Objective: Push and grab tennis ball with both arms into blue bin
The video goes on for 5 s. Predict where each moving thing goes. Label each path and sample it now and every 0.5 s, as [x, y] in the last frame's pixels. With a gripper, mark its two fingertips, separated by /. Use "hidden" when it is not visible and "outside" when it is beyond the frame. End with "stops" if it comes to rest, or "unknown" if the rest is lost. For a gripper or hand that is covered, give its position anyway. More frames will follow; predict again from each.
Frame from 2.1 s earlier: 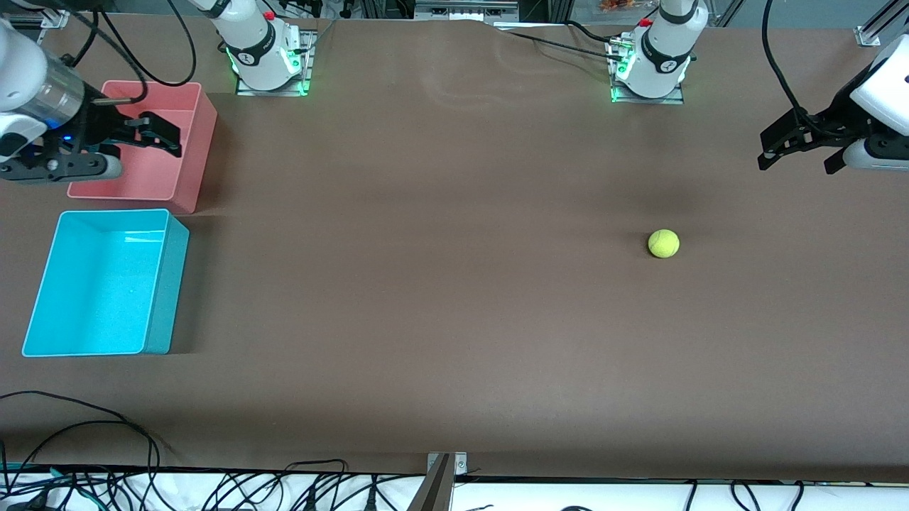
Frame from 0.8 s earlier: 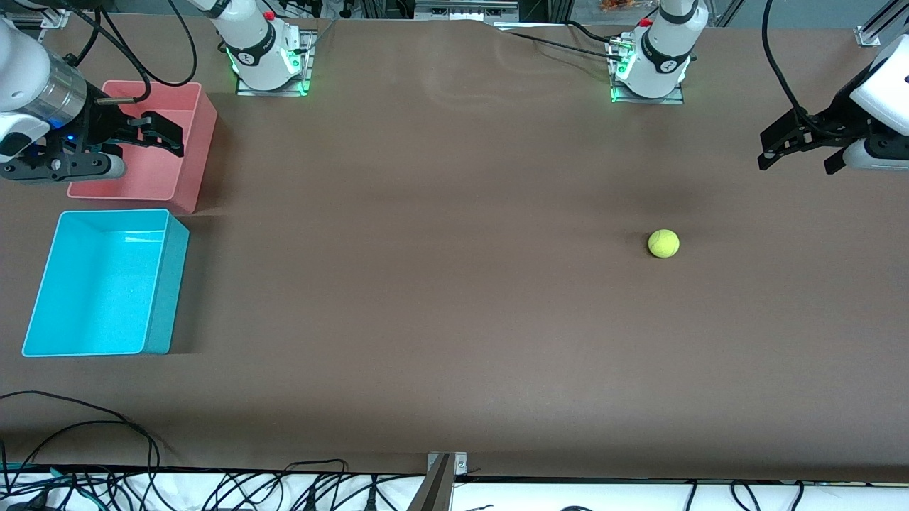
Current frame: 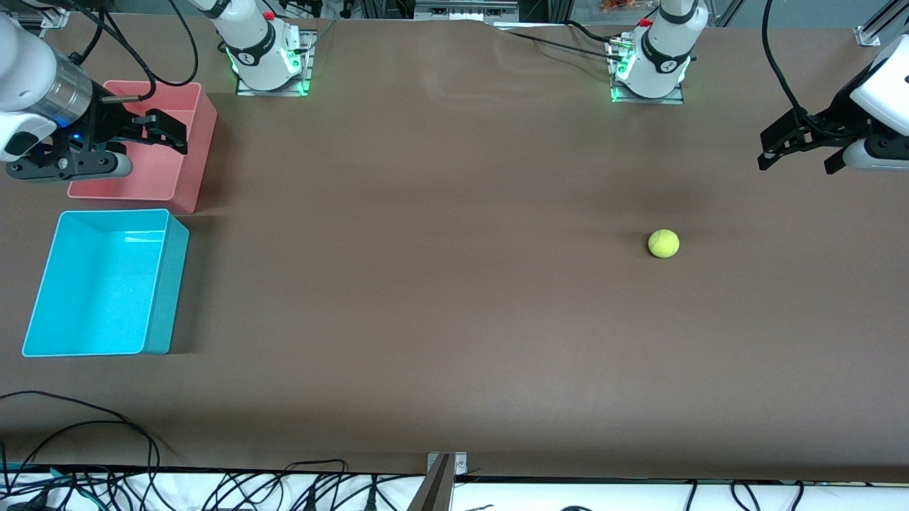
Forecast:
robot's left gripper: [762, 164]/[823, 167] [762, 164]/[823, 167] [762, 164]/[823, 168] [762, 164]/[823, 168] [762, 164]/[823, 168] [762, 164]/[823, 168] [762, 164]/[823, 168] [762, 164]/[823, 167] [765, 165]/[825, 169] [733, 184]/[787, 187] [722, 205]/[773, 207]

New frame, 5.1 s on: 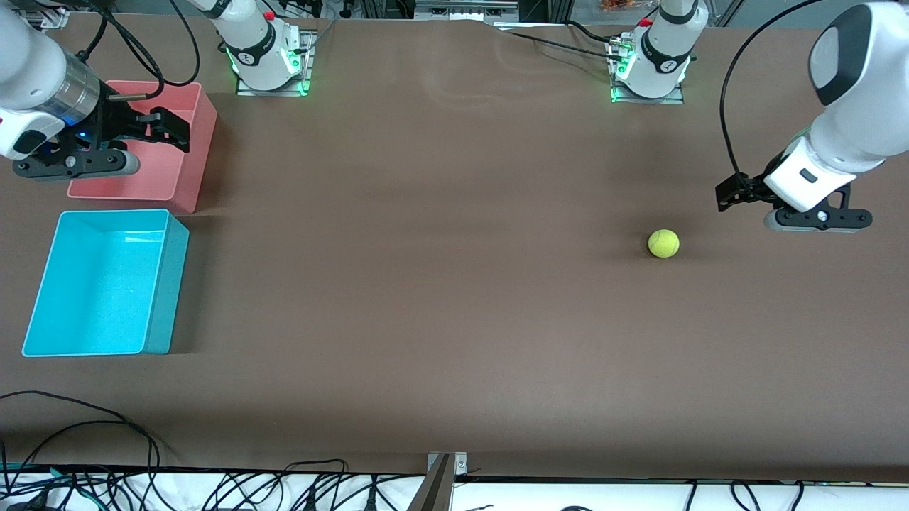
robot's left gripper: [720, 206]/[770, 208] [692, 213]/[737, 215] [682, 202]/[723, 211] [684, 200]/[707, 214] [696, 209]/[696, 209] [703, 220]/[703, 220] [699, 233]/[699, 234] [701, 237]/[701, 237] [707, 243]/[707, 244] stops

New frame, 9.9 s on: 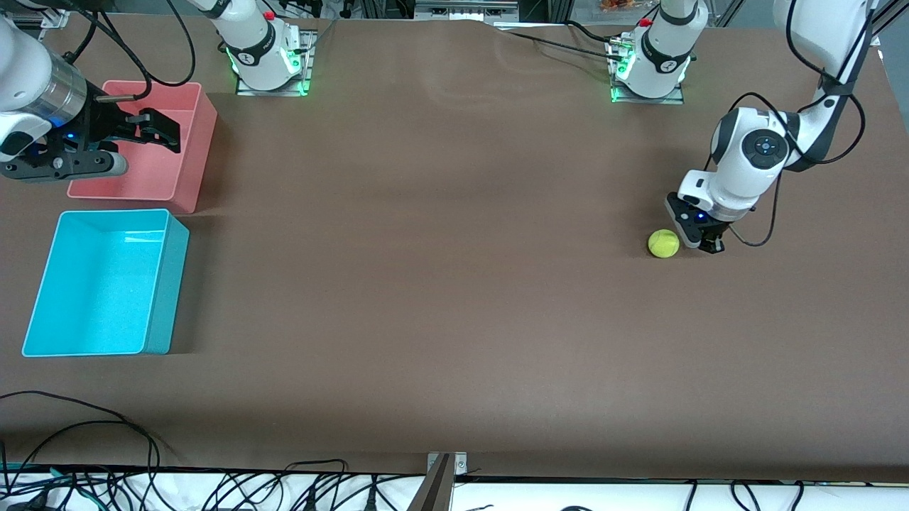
yellow tennis ball: [663, 244] [653, 244] [611, 243] [547, 239] [494, 231] [456, 224] [430, 218] [420, 215] [418, 211] [419, 209] [423, 203]
robot's left gripper: [691, 245]/[691, 245] [688, 245]/[688, 245] [649, 256]/[649, 256] [692, 263]/[692, 263] [708, 252]/[709, 253] [729, 218]/[730, 218] [771, 147]/[772, 147] [774, 77]/[778, 77] [764, 72]/[810, 77] [762, 69]/[822, 70] [761, 69]/[821, 70]
robot's right gripper: [117, 151]/[175, 146] [117, 151]/[175, 146] [117, 151]/[175, 146] [117, 151]/[175, 146] [121, 148]/[178, 143] [214, 149]/[262, 135] [324, 180]/[368, 169] [387, 187]/[428, 180] [396, 209]/[432, 202] [397, 205]/[432, 198] [407, 201]/[430, 196]

